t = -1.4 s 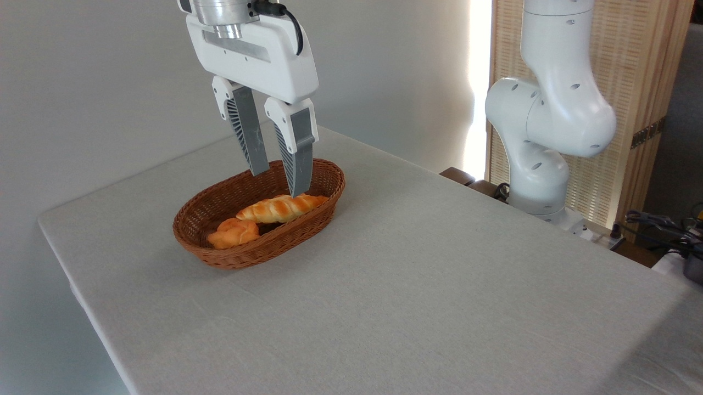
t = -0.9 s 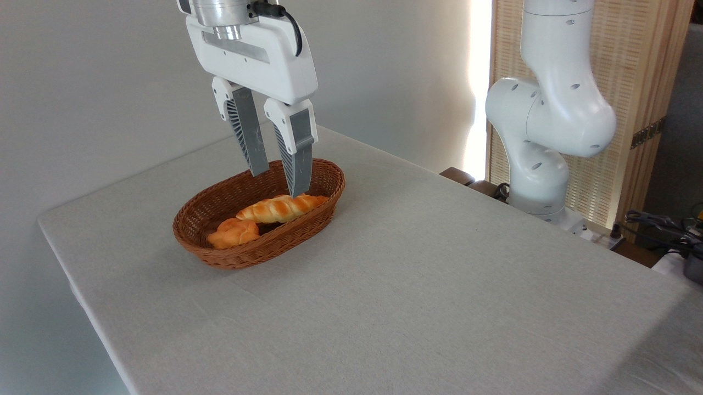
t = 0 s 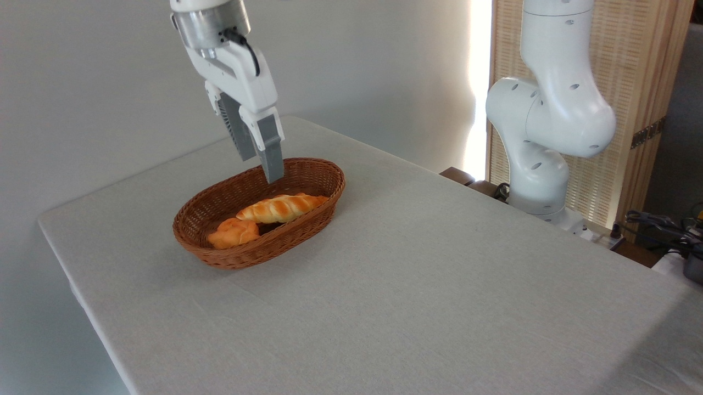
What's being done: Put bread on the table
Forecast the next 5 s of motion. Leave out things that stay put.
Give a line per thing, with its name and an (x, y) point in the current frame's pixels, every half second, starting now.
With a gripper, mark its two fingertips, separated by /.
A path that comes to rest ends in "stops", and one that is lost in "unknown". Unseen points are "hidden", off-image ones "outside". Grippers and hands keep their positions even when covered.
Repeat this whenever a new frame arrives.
long braided bread: (282, 208) (282, 208) (282, 208) (282, 209) (282, 210) (279, 206) (274, 199) (279, 214) (298, 255) (308, 277) (312, 282)
robot gripper: (248, 158)/(276, 180) (254, 174)/(277, 194) (259, 190)/(278, 208) (265, 200)/(281, 216) (271, 206)/(283, 220) (269, 204)/(280, 217) (262, 197)/(272, 209) (265, 209)/(277, 222) (283, 249)/(297, 264) (293, 272)/(308, 289) (297, 275)/(313, 293)

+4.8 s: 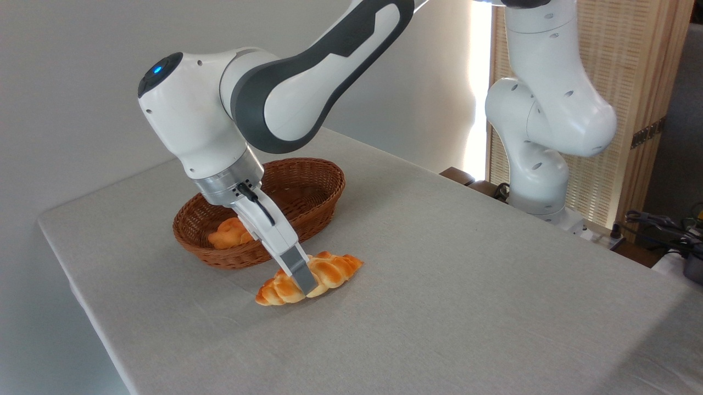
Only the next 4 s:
robot gripper: (295, 274)/(310, 291) (300, 275)/(319, 296) (270, 250)/(300, 275) (258, 219)/(293, 244) (246, 187)/(286, 214) (250, 179)/(291, 205) (253, 180)/(292, 205) (257, 180)/(297, 205) (261, 180)/(301, 205)

